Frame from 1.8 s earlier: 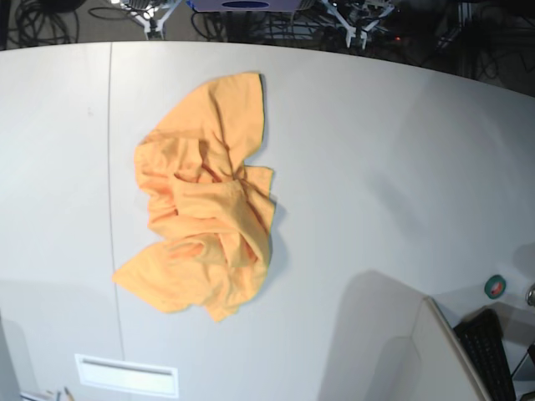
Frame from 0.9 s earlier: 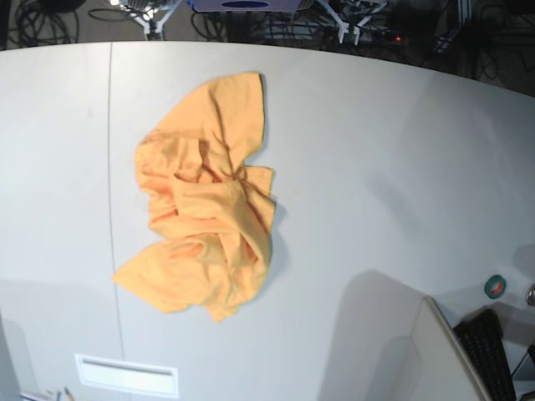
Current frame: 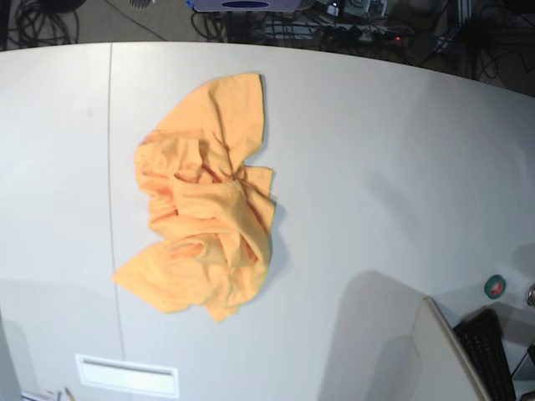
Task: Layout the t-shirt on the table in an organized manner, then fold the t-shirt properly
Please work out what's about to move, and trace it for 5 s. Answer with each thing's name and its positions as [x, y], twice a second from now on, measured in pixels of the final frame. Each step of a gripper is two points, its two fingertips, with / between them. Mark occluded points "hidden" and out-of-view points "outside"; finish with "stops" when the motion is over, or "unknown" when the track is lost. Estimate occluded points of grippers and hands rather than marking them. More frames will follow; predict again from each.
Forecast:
orange t-shirt: [206, 201] [206, 201] [206, 201] [206, 201] [206, 201] [206, 201] [205, 202] [198, 216] [224, 254] [239, 274] [230, 265]
robot's left gripper: outside [398, 22]/[398, 22] [404, 115]/[397, 115] [388, 172]/[370, 171] [411, 147]/[374, 148] [311, 210]/[271, 199] [237, 210]/[199, 197] [217, 249]/[213, 248] [253, 305]/[249, 304] [248, 289]/[244, 288] [195, 276]/[191, 273]
robot's right gripper: outside [121, 24]/[121, 24] [179, 120]/[179, 120] [227, 120]/[192, 131] [219, 144]/[186, 154] [193, 125]/[162, 129] [183, 126]/[152, 128] [152, 137]/[151, 137] [95, 204]/[94, 204] [139, 219]/[138, 219] [159, 173]/[157, 173]

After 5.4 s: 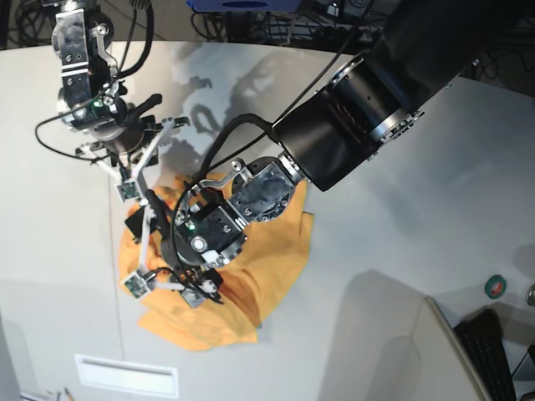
orange t-shirt: [213, 255] [213, 255] [213, 255] [213, 254] [212, 251] [214, 239] [214, 234] stops
robot's left gripper: [176, 281]/[146, 242] [267, 228]/[229, 200] [249, 155]/[241, 146] [281, 209]/[281, 209] [254, 161]/[254, 161] [224, 124]/[223, 124] [291, 218]/[291, 218] [351, 210]/[351, 210] [337, 242]/[337, 242] [357, 224]/[356, 224] [354, 218]/[354, 218]
robot's right gripper: [153, 167]/[151, 168] [131, 184]/[129, 184] [131, 181]/[129, 181] [134, 175]/[132, 175] [131, 171]/[129, 171] [100, 215]/[91, 216] [157, 282]/[122, 291] [228, 292]/[204, 316] [206, 299]/[206, 299] [219, 298]/[191, 321] [208, 283]/[187, 301]

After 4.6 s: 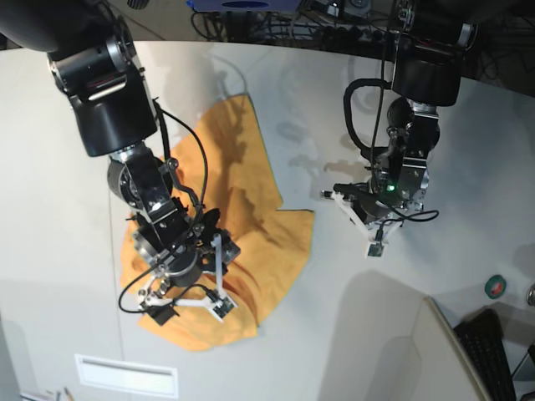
orange t-shirt: [214, 234] [214, 234] [211, 233] [207, 235] [216, 231] [224, 227] [175, 260] [165, 264] [167, 239] [163, 223] [164, 217]
robot's left gripper: [358, 219]/[358, 219] [351, 219]/[351, 219] [306, 239]/[306, 239] [301, 254]/[300, 254] [342, 238]/[342, 238] [250, 201]/[249, 200] [194, 308]/[193, 308] [380, 236]/[379, 236] [409, 223]/[409, 223] [428, 213]/[428, 213] [435, 195]/[435, 195]
robot's right gripper: [221, 282]/[181, 316] [197, 294]/[194, 296] [166, 309]/[164, 310] [144, 300]/[142, 302] [157, 261]/[154, 263] [117, 394]/[115, 395] outside [164, 269]/[162, 271] [158, 147]/[156, 148] [100, 126]/[87, 130] [121, 266]/[93, 269]

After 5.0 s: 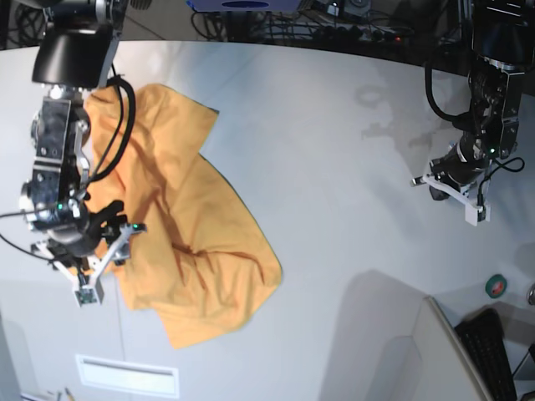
orange t-shirt: [164, 217] [164, 217] [164, 217] [192, 192] [200, 183] [201, 180] [201, 179] [202, 179] [203, 178] [209, 172] [231, 173]
robot's left gripper: [435, 195]/[435, 195] [434, 189]/[434, 189] [435, 190]/[434, 190] [434, 195]/[434, 196] [433, 199]/[433, 199] [316, 255]/[282, 259] [249, 260]/[214, 258] [254, 245]/[253, 245] [263, 264]/[262, 264] [349, 183]/[349, 183] [399, 123]/[399, 123]
robot's right gripper: [121, 266]/[93, 269] [145, 279]/[120, 277] [147, 275]/[146, 275] [267, 192]/[266, 193] [251, 196]/[231, 209] [165, 238]/[143, 243] [155, 210]/[134, 215] [160, 205]/[140, 209] [160, 212]/[140, 216] [168, 190]/[150, 193] [172, 197]/[172, 197]

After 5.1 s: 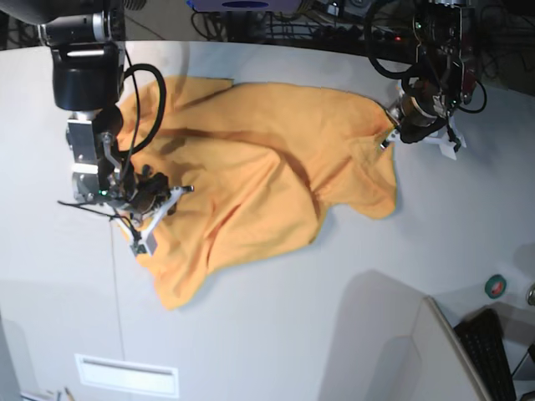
orange t-shirt: [236, 173] [231, 183] [230, 190] [235, 193] stops
robot's left gripper: [398, 127]/[397, 128] [366, 203]/[365, 203] [301, 184]/[301, 184] [330, 141]/[329, 141] [406, 115]/[406, 115] [405, 134]/[405, 134] [447, 106]/[447, 106] [439, 92]/[418, 106] [432, 113]/[410, 133] [409, 125]/[392, 138] [397, 125]/[397, 125]
robot's right gripper: [169, 212]/[169, 212] [111, 282]/[111, 282] [165, 195]/[164, 195] [181, 180]/[181, 180] [181, 181]/[181, 181] [190, 176]/[189, 176] [114, 172]/[111, 172] [102, 141]/[83, 135] [102, 128]/[84, 122] [103, 125]/[84, 118] [132, 134]/[112, 128]

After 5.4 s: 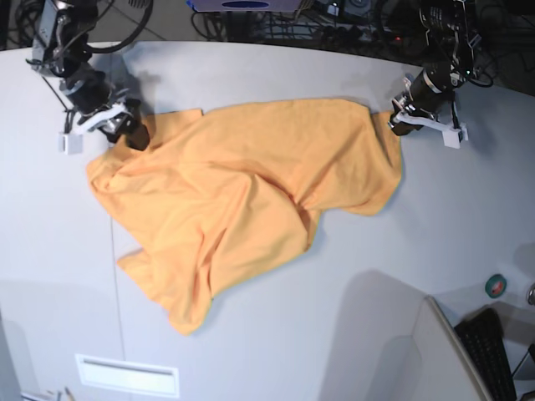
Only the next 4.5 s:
orange t-shirt: [238, 194] [234, 217] [230, 240] [226, 263] [148, 341] [155, 325] [206, 263] stops
robot's left gripper: [397, 124]/[396, 125] [416, 149]/[415, 149] [416, 235]/[415, 235] [356, 367]/[355, 367] outside [386, 302]/[385, 302] [386, 203]/[385, 203] [388, 191]/[387, 191] [387, 177]/[386, 177] [386, 177]/[385, 177]
robot's right gripper: [137, 146]/[120, 140] [104, 135]/[103, 135] [62, 210]/[61, 210] [8, 316]/[7, 316] outside outside [50, 176]/[49, 176] [54, 161]/[43, 158] [83, 147]/[83, 147] [75, 156]/[74, 156]

